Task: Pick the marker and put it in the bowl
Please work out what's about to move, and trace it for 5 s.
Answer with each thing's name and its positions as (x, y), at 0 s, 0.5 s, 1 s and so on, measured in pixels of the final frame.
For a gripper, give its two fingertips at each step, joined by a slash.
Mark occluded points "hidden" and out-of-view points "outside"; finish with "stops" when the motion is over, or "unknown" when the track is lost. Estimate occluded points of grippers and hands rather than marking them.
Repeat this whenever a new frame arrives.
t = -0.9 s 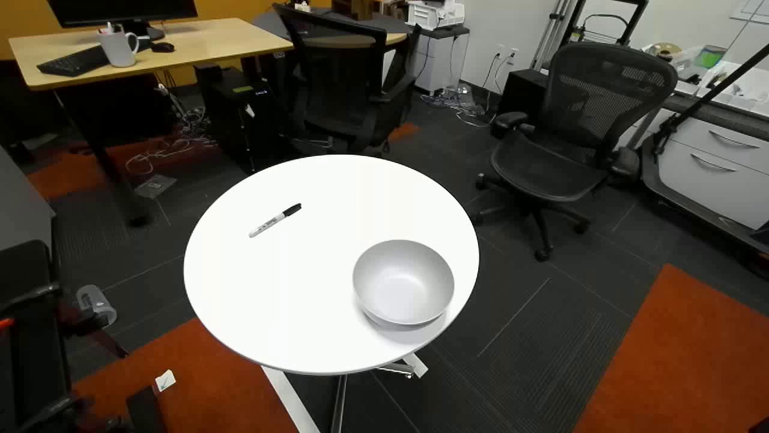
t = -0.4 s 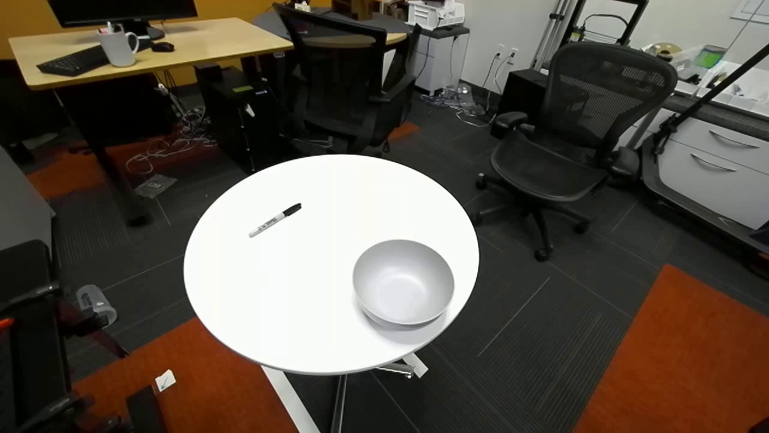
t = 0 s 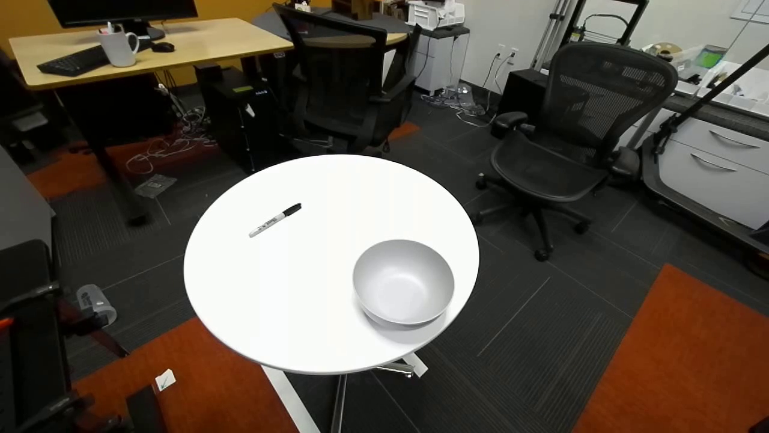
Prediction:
black-capped marker: (275, 220) (275, 220) (275, 220) (275, 220) (275, 220) (275, 220) (275, 220) (275, 220) (278, 219) (294, 199) (329, 167)
gripper: (65, 141)/(27, 100) (171, 137)/(131, 112) (235, 172)/(204, 152) (276, 194)/(248, 176) (288, 209)/(261, 190) (289, 216)/(263, 197) (293, 221)/(267, 203) (291, 224)/(274, 212) (288, 218)/(284, 215) (307, 194)/(303, 192) (346, 156)/(341, 154)

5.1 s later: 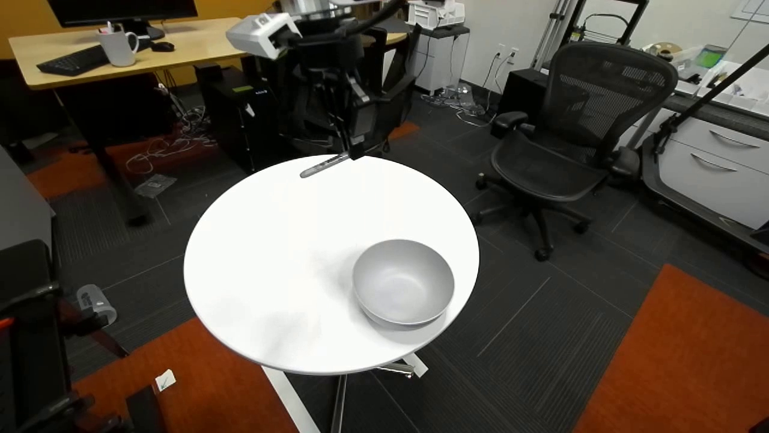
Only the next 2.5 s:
black-capped marker: (339, 159) (385, 202) (397, 229) (405, 255) (402, 272) (399, 289)
gripper: (358, 156)/(353, 154) (403, 201)/(398, 197) (421, 242)/(417, 237) (418, 257)/(415, 252) (420, 265)/(412, 252) (425, 271)/(407, 240)

